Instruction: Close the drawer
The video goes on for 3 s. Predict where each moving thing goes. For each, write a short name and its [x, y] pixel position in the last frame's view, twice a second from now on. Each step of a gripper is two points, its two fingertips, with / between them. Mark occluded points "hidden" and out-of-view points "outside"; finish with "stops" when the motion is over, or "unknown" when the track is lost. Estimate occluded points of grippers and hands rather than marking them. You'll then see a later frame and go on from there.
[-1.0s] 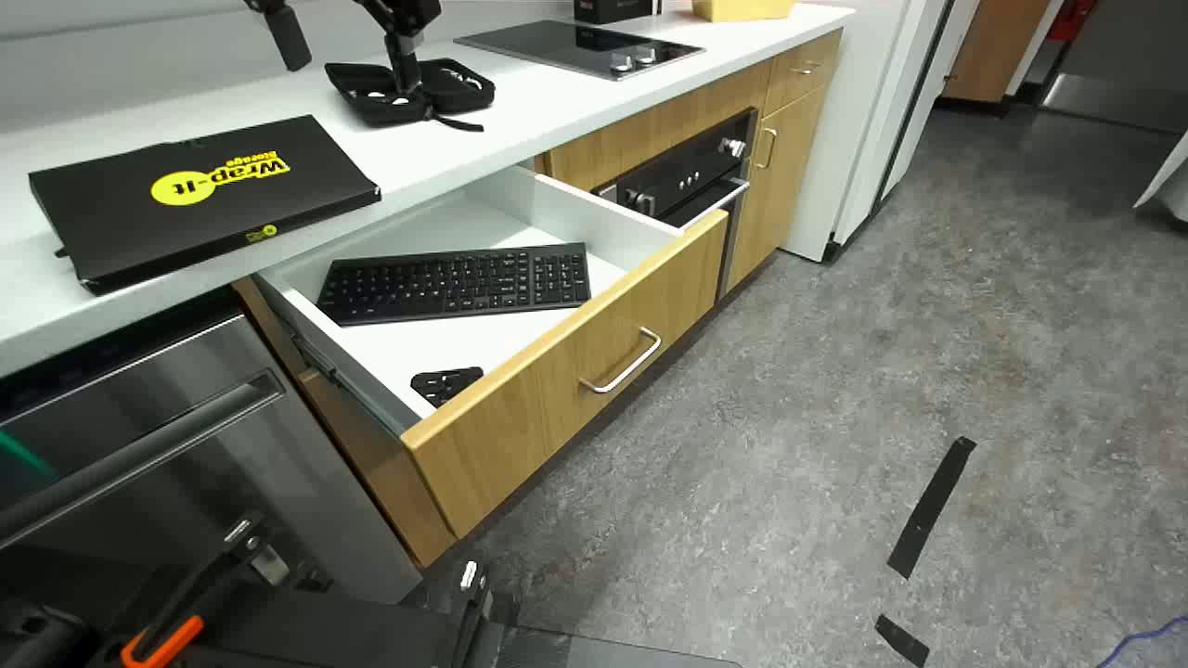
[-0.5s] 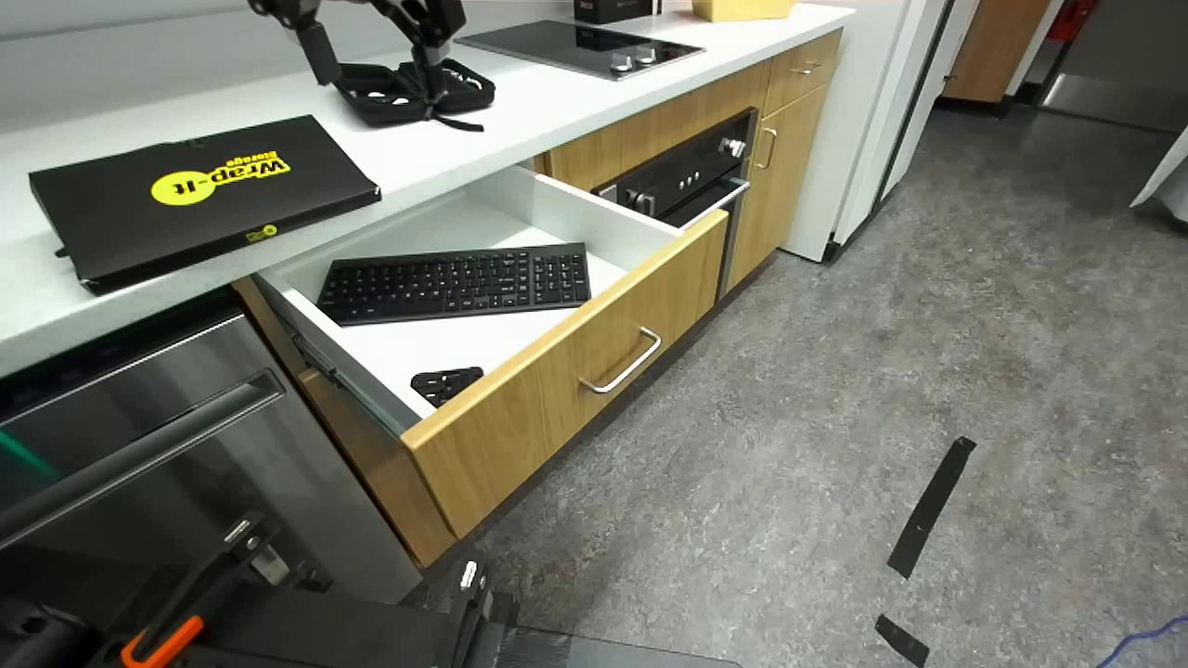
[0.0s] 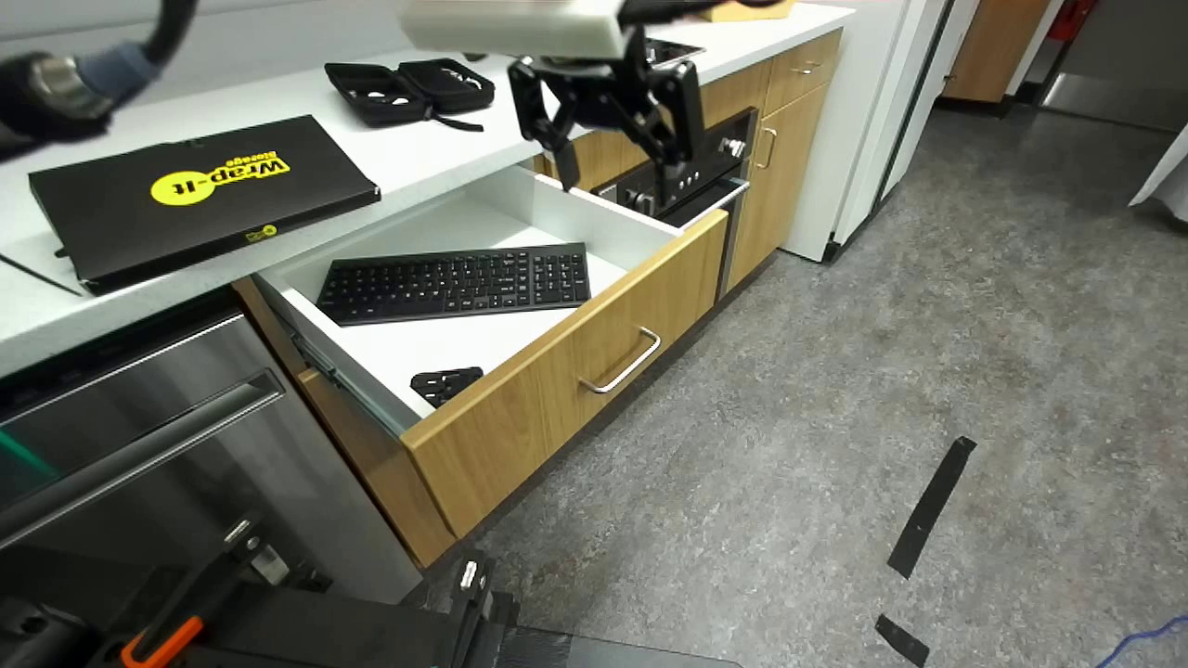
wooden drawer with metal handle: [505, 327] [505, 327] [505, 327] [505, 327] [476, 311] [417, 275] [377, 249]
black keyboard: [457, 282] [457, 282] [457, 282] [457, 282] [431, 269] [373, 239] hidden
small black plastic piece: [447, 388] [447, 388] [447, 388] [447, 388] [419, 367] hidden hidden
black robot gripper: [570, 189]/[668, 208] [657, 261]/[748, 291] [685, 284]/[776, 308] [711, 329]/[784, 361] [653, 323]/[709, 358] [570, 298]/[619, 329] [513, 272]/[561, 299]

